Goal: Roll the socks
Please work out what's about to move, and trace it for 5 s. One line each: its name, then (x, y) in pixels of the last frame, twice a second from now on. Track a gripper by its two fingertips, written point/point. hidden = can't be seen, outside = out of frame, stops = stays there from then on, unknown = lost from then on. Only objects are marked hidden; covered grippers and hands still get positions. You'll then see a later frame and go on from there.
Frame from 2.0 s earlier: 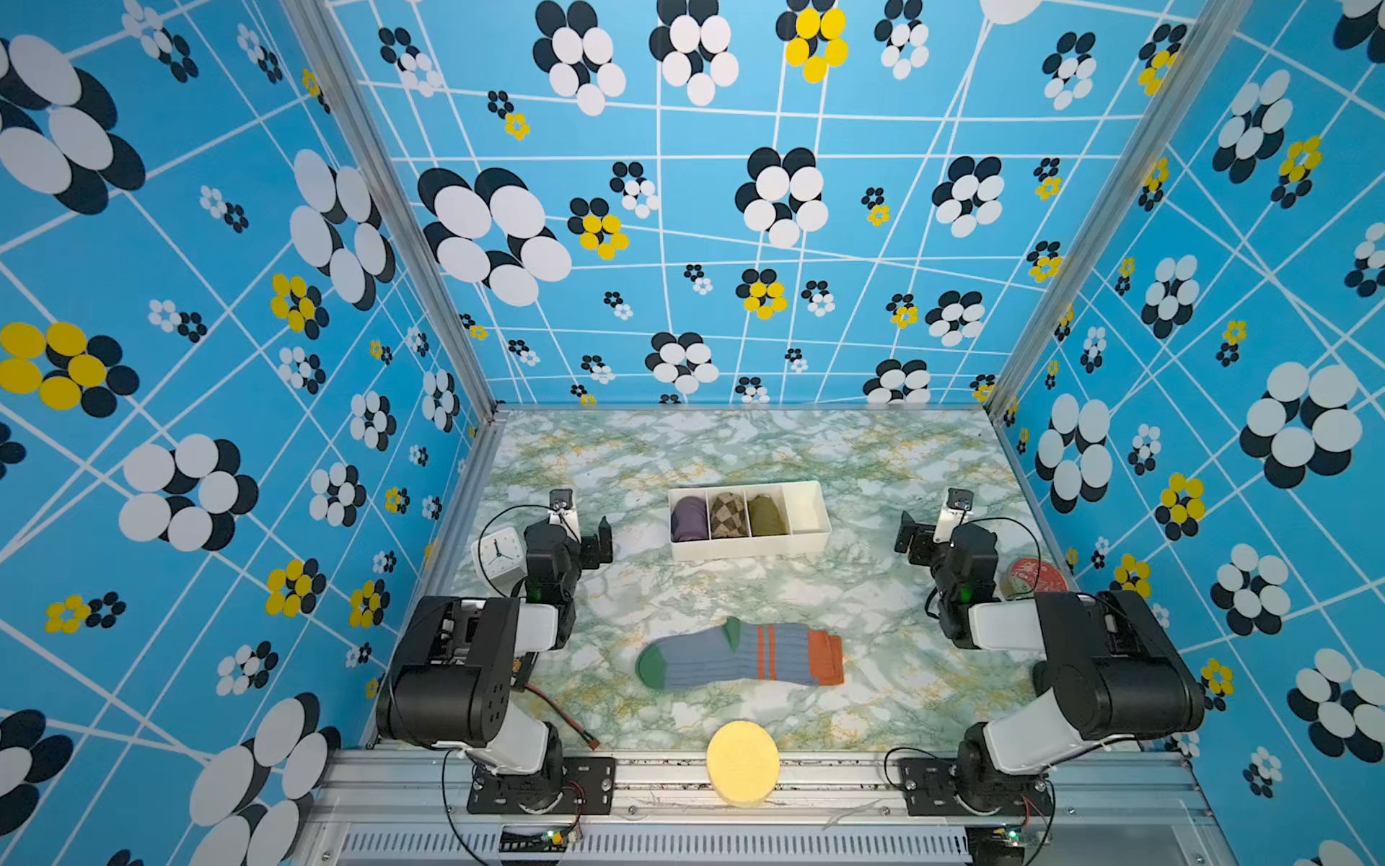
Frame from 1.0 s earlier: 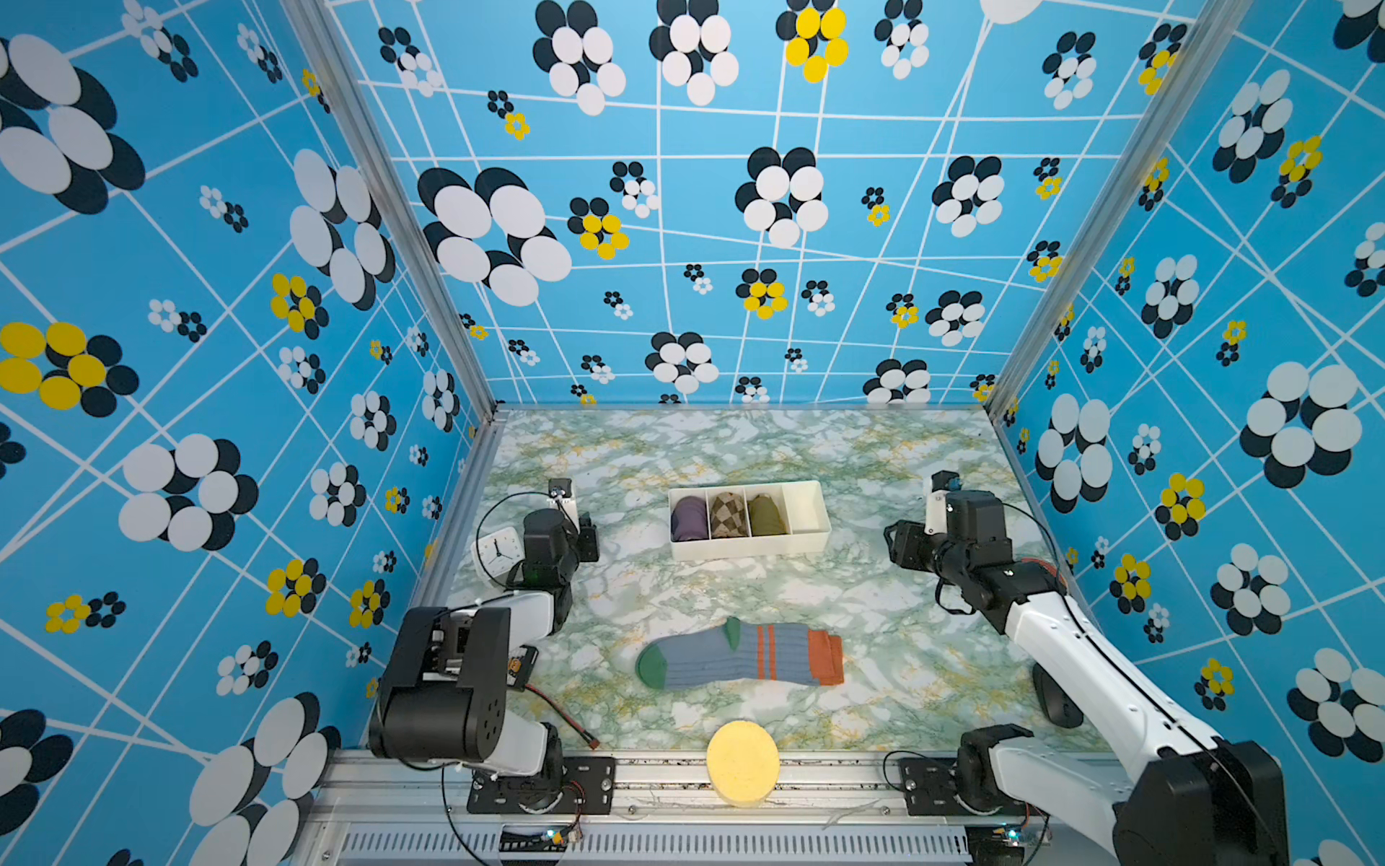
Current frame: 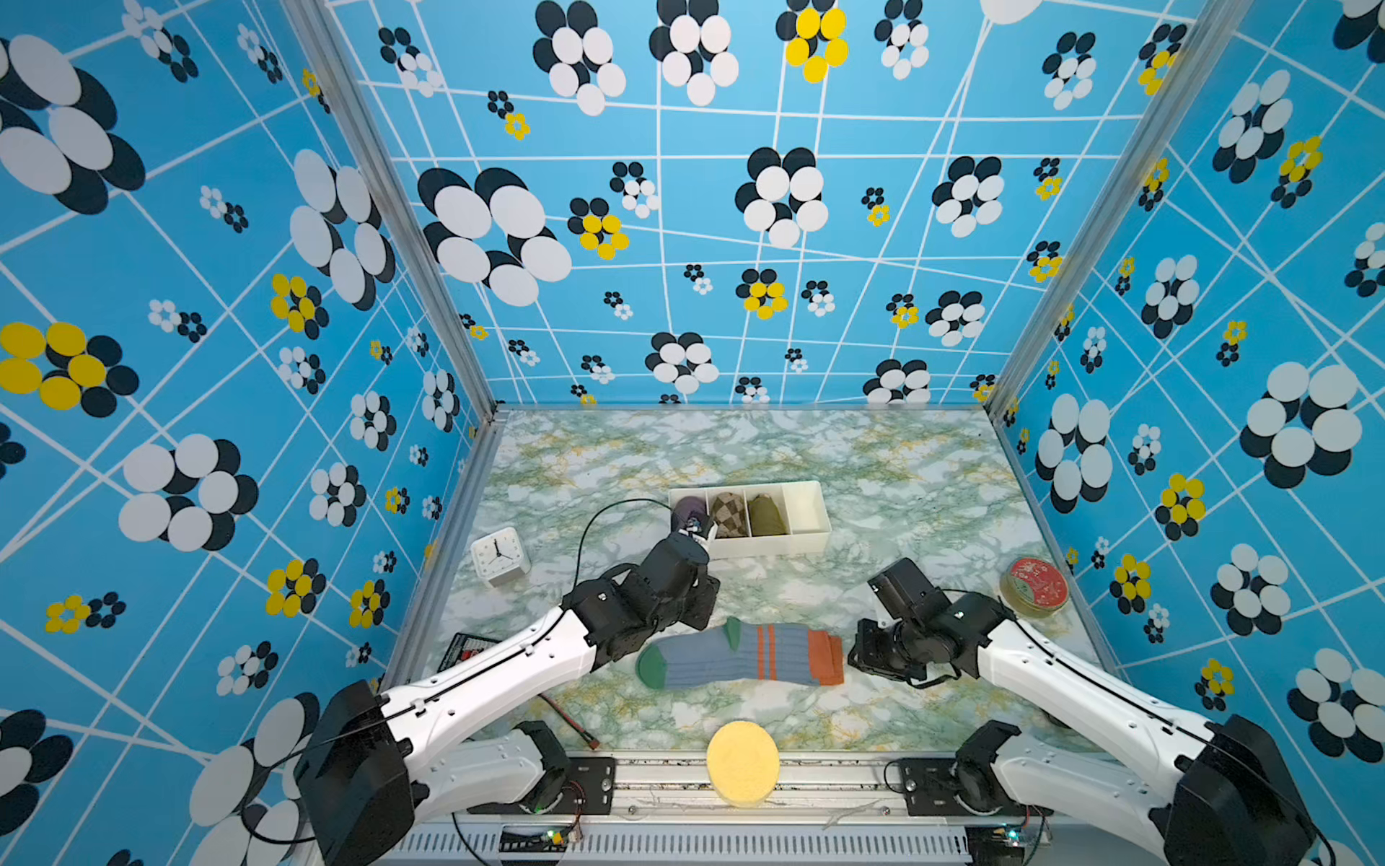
robot's left gripper: (706, 580)/(706, 580) (704, 594)/(704, 594) (701, 589)/(701, 589) (700, 586)/(700, 586) (700, 586)/(700, 586) (700, 583)/(700, 583) (702, 581)/(702, 581) (701, 581)/(701, 581) (717, 588)/(717, 588) (739, 601)/(739, 601) (741, 601)/(741, 601)
robot's right gripper: (850, 660)/(863, 663) (841, 658)/(851, 662) (838, 659)/(847, 662) (838, 659)/(842, 660) (838, 647)/(839, 647) (818, 636)/(818, 636) (781, 636)/(781, 636) (764, 640)/(764, 640) (772, 653)/(773, 653) (763, 652)/(770, 653) (762, 639)/(771, 641)

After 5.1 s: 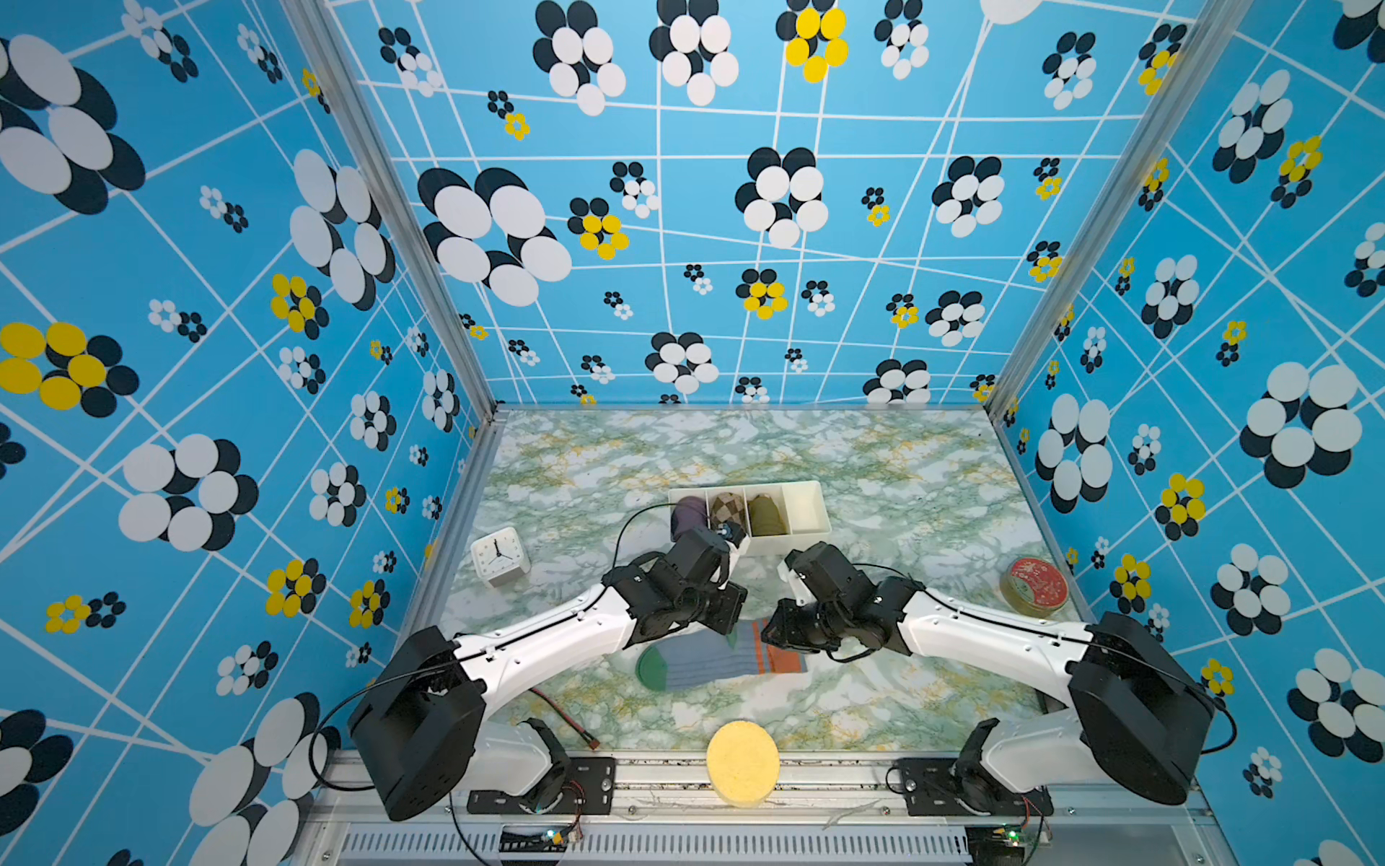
robot's left gripper: (741, 601)/(741, 601) (769, 614)/(769, 614) (783, 632)/(783, 632) (780, 632)/(780, 632) (774, 633)/(774, 633) (774, 631)/(774, 631) (774, 631)/(774, 631) (775, 631)/(775, 631) (774, 630)/(774, 630) (775, 627)/(775, 627) (778, 616)/(778, 616)
robot's right gripper: (763, 637)/(772, 638) (790, 651)/(791, 651) (792, 655)/(793, 655) (791, 656)/(792, 656) (791, 656)/(792, 656) (793, 640)/(800, 642) (797, 646)/(808, 649) (794, 650)/(805, 654) (789, 648)/(799, 652) (798, 648)/(799, 648) (814, 641)/(816, 642)

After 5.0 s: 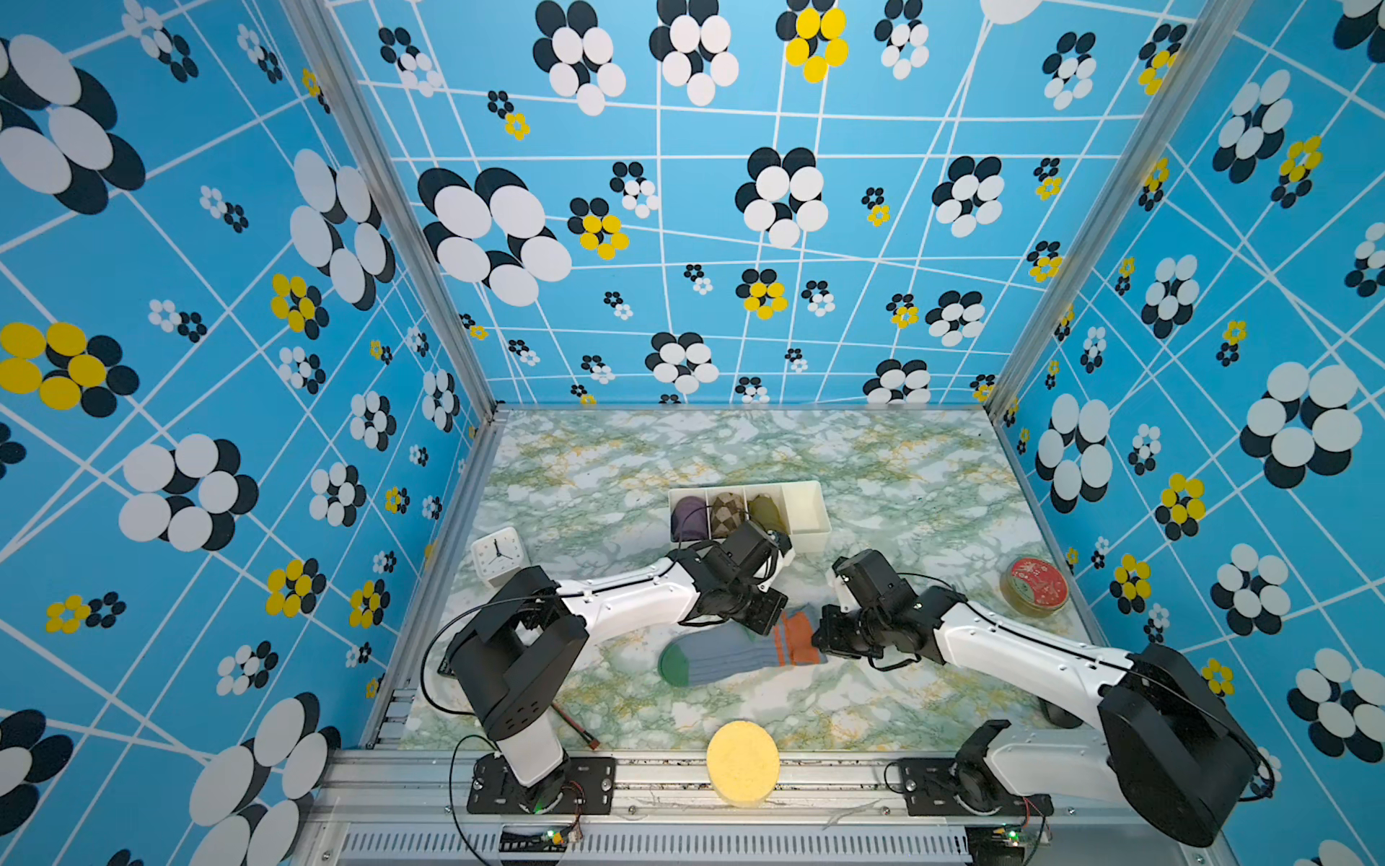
robot's left gripper: (778, 616)/(778, 616) (772, 617)/(772, 617) (746, 617)/(746, 617) (732, 616)/(732, 616) (728, 619)/(728, 619) (727, 621)/(727, 621) (728, 621)/(728, 621) (730, 621)/(730, 621) (740, 611)/(740, 611) (754, 611)/(754, 611) (775, 624)/(775, 624)
robot's right gripper: (814, 641)/(816, 642) (812, 638)/(814, 637) (808, 635)/(810, 635) (797, 637)/(800, 636) (786, 635)/(794, 633) (775, 635)/(787, 633) (763, 638)/(777, 635) (766, 649)/(780, 647) (768, 644)/(783, 643) (768, 632)/(780, 633) (807, 634)/(818, 637)

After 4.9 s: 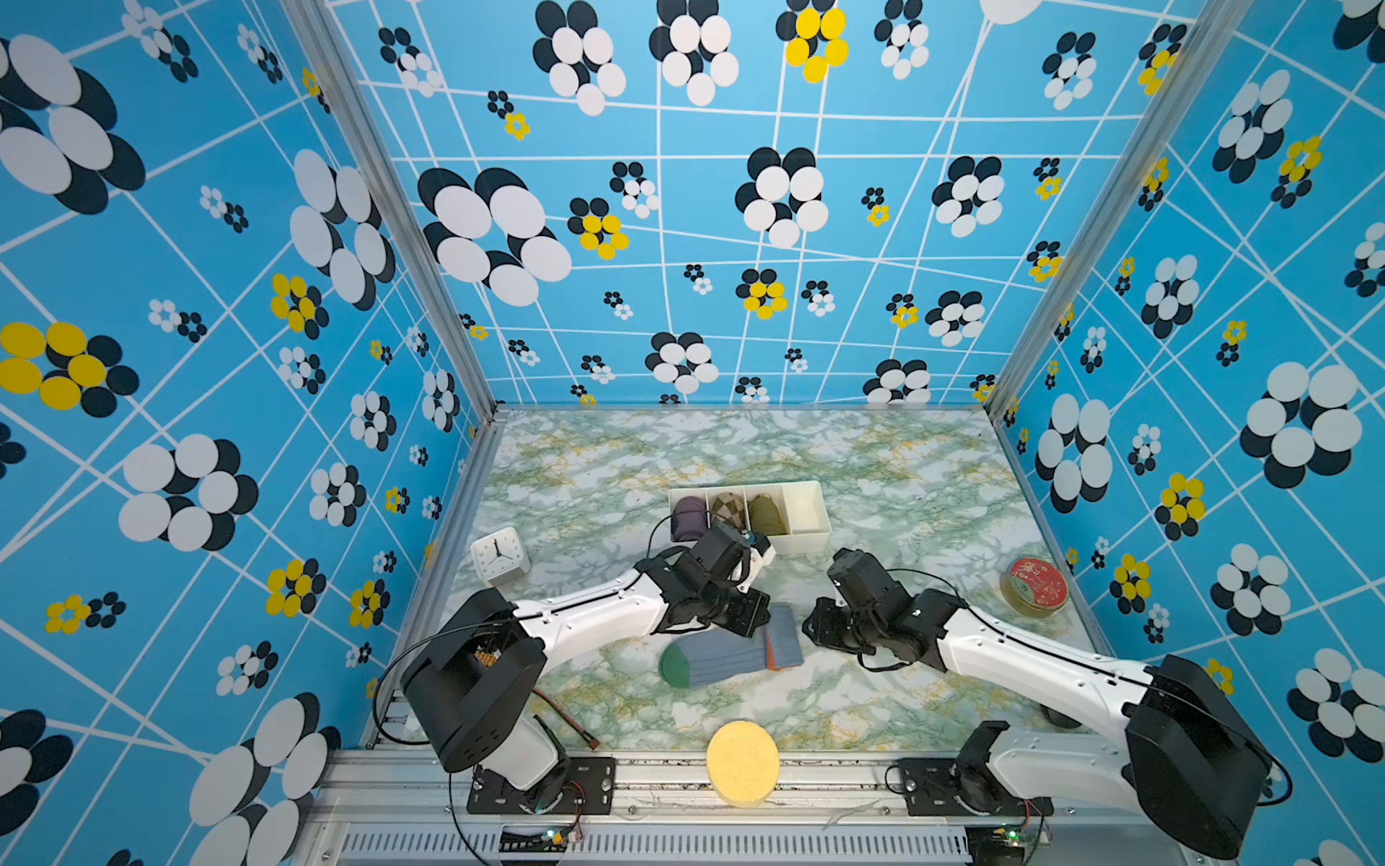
robot's left gripper: (769, 619)/(769, 619) (787, 632)/(787, 632) (775, 634)/(775, 634) (772, 638)/(772, 638) (767, 637)/(767, 637) (766, 638)/(766, 638) (769, 637)/(769, 637) (773, 638)/(773, 638) (771, 630)/(772, 630) (759, 638)/(766, 639) (761, 645)/(770, 647)

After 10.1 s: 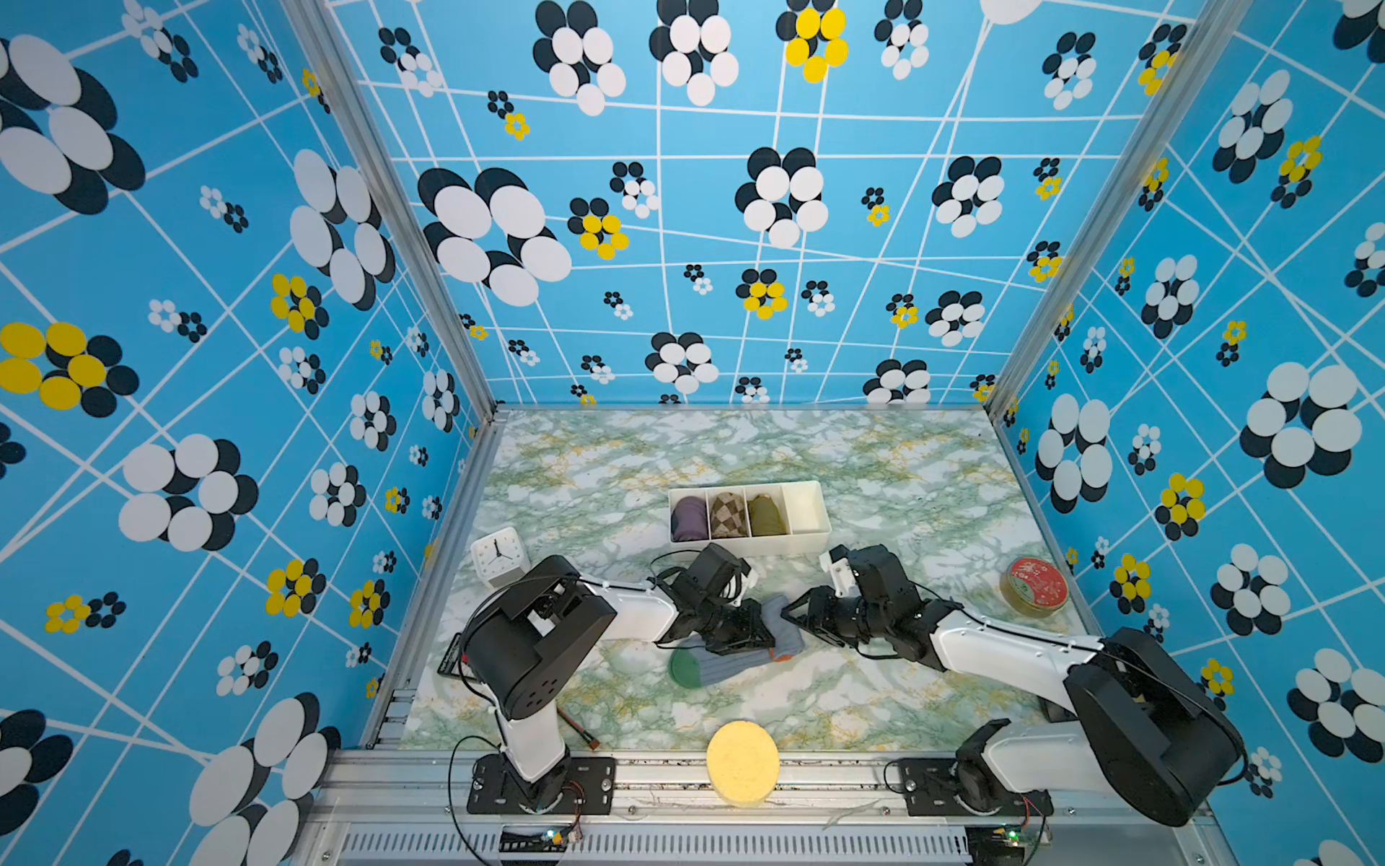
blue sock with orange cuff and green toe: (738, 641) (738, 641) (737, 641) (735, 641) (730, 642) (722, 642) (714, 638) stops
robot's left gripper: (772, 645)/(773, 645) (769, 645)/(770, 645) (768, 644)/(769, 644) (767, 645)/(770, 644) (767, 645)/(771, 644) (752, 644)/(759, 643) (740, 642)/(748, 641) (736, 626)/(744, 626) (728, 627)/(728, 627) (709, 635)/(709, 635) (730, 619)/(730, 619)
robot's right gripper: (783, 613)/(797, 621) (784, 615)/(795, 620) (789, 621)/(793, 623) (782, 623)/(785, 624) (771, 629)/(774, 630) (760, 629)/(763, 631) (764, 637)/(768, 638) (766, 637)/(770, 639) (764, 629)/(768, 630) (771, 623)/(776, 624) (792, 627)/(798, 628)

